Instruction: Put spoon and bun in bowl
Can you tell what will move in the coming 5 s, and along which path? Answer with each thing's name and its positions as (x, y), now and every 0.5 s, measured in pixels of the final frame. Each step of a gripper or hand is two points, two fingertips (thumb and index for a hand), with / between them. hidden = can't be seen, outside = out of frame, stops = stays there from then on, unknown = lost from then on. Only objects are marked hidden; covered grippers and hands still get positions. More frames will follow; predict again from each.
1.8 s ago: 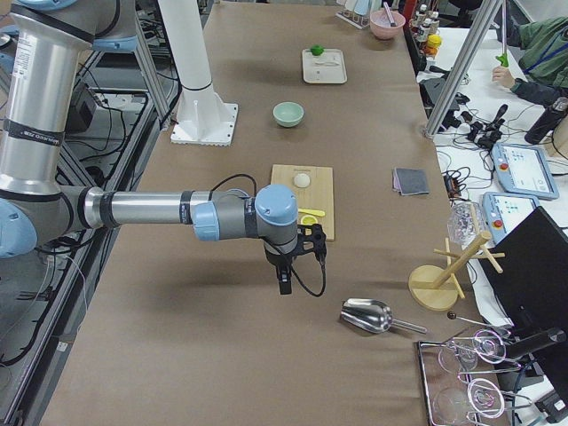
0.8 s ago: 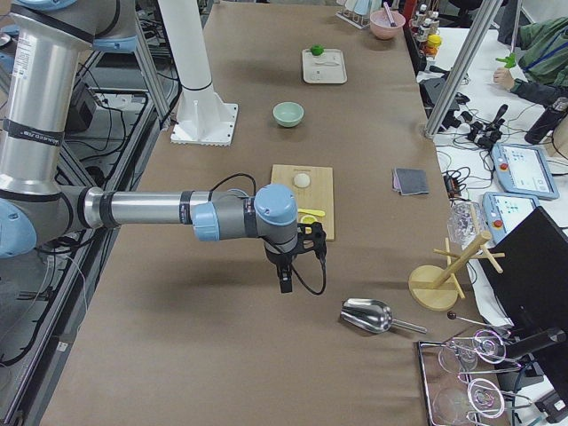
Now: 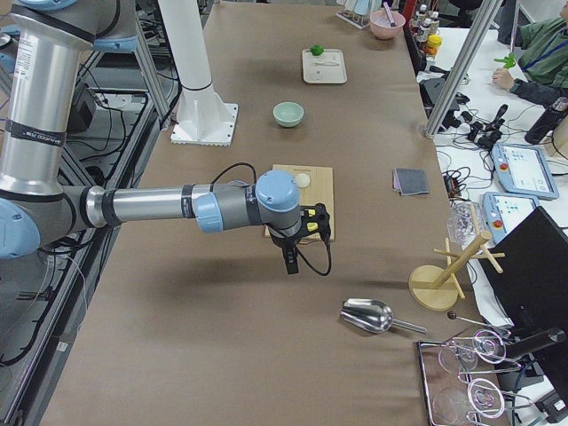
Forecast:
hand on the left: outside outside outside outside outside (524, 4)/(528, 10) (524, 8)/(527, 13) (524, 15)/(525, 20) (524, 16)/(524, 21) stops
hand on the right: (501, 67)/(493, 71) (505, 67)/(497, 71) (509, 67)/(500, 70) (515, 70)/(507, 74) (529, 81)/(522, 86) (543, 92)/(537, 98) (543, 74)/(538, 81) (533, 34)/(526, 39) (529, 20)/(522, 25) stops
robot's left gripper: outside outside/(324, 3) (330, 14)/(327, 20) (334, 30)/(332, 38) (337, 41)/(335, 48) (339, 48)/(338, 56) (336, 57)/(335, 63) (334, 60)/(334, 65) stops
robot's right gripper: (288, 237)/(293, 267) (297, 212)/(300, 240) (310, 188)/(310, 212) (311, 175)/(310, 197) stops

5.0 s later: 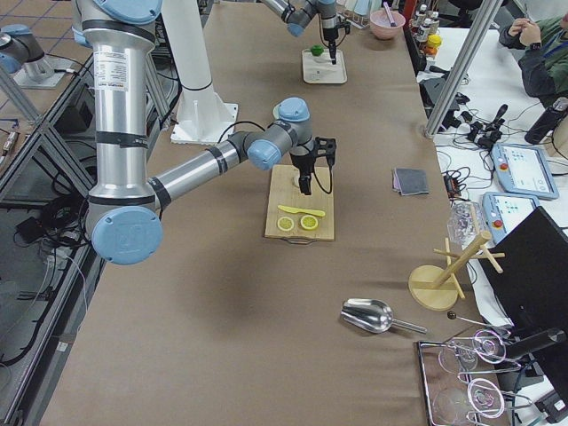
white spoon: (326, 62) (324, 63) (316, 72) (301, 92) (293, 104) (296, 112) stops
hand on the left: (522, 20)/(526, 24) (523, 16)/(530, 16) (525, 13)/(532, 11) (525, 14)/(531, 13) (523, 15)/(530, 13) (522, 15)/(529, 14) (523, 14)/(531, 13) (524, 13)/(535, 11) (524, 11)/(536, 10) (524, 14)/(534, 14) (524, 14)/(534, 14)
robot's left gripper: (333, 64)/(333, 65) (334, 63)/(334, 64) (325, 73)/(326, 74) (309, 98)/(309, 98) (302, 106)/(303, 106) (296, 110)/(296, 111) (296, 106)/(298, 108) (309, 86)/(309, 91) (325, 47)/(321, 54) (326, 21)/(320, 29) (325, 20)/(319, 27)
robot's right gripper: (310, 173)/(308, 194) (310, 173)/(308, 194) (310, 173)/(308, 194) (310, 173)/(308, 194) (310, 173)/(308, 193) (310, 172)/(308, 193) (310, 172)/(308, 192) (311, 161)/(311, 180) (306, 151)/(305, 169) (301, 160)/(300, 175) (301, 170)/(300, 182)

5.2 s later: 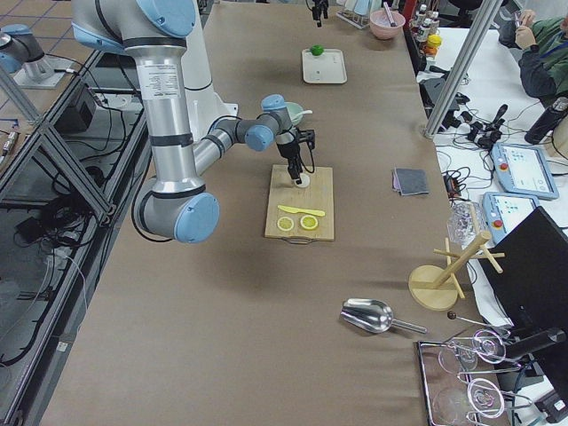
round white bun: (302, 180) (303, 174) (300, 157) (291, 122) (287, 106) (286, 105) (285, 110) (284, 115) (284, 115) (284, 115) hidden
hand on the left: (524, 14)/(533, 14) (525, 12)/(536, 11) (525, 11)/(536, 10) (524, 14)/(534, 13) (524, 14)/(533, 14) (525, 16)/(534, 17) (527, 18)/(536, 21) (530, 21)/(537, 25) (531, 11)/(536, 15) (532, 1)/(536, 4) outside
hand on the right: (523, 26)/(517, 29) (522, 26)/(515, 30) (521, 26)/(515, 30) (522, 26)/(516, 29) (523, 26)/(517, 29) outside outside outside outside (539, 43)/(528, 49) (538, 51)/(529, 57)
robot's right gripper: (300, 172)/(300, 183) (301, 175)/(300, 180) (302, 154)/(302, 157) (290, 118)/(289, 119) (288, 102)/(287, 103) (286, 97)/(285, 98) (290, 90)/(284, 98) (309, 91)/(303, 103) (323, 123)/(325, 136) (327, 151)/(332, 167) (322, 179)/(329, 198)

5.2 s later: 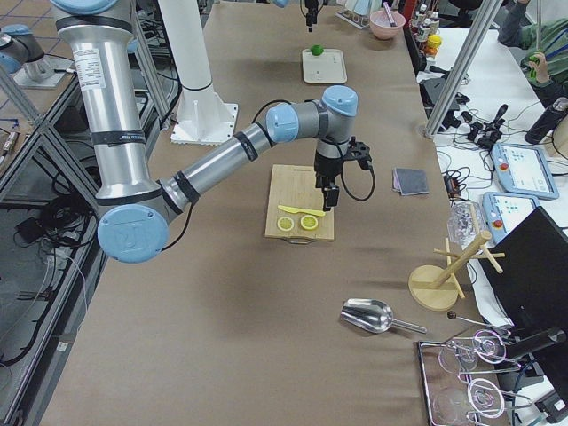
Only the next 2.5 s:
hand on the right: (538, 54)/(530, 60) (535, 58)/(527, 64) (532, 61)/(523, 68) stops
robot's left gripper: (314, 24)/(310, 32) (309, 23)/(306, 30) (308, 17)/(306, 23) outside/(307, 1) outside outside
robot's right gripper: (318, 189)/(326, 210) (306, 220)/(310, 245) (297, 233)/(299, 259) (293, 242)/(299, 269) (286, 266)/(294, 295) (276, 283)/(282, 314)

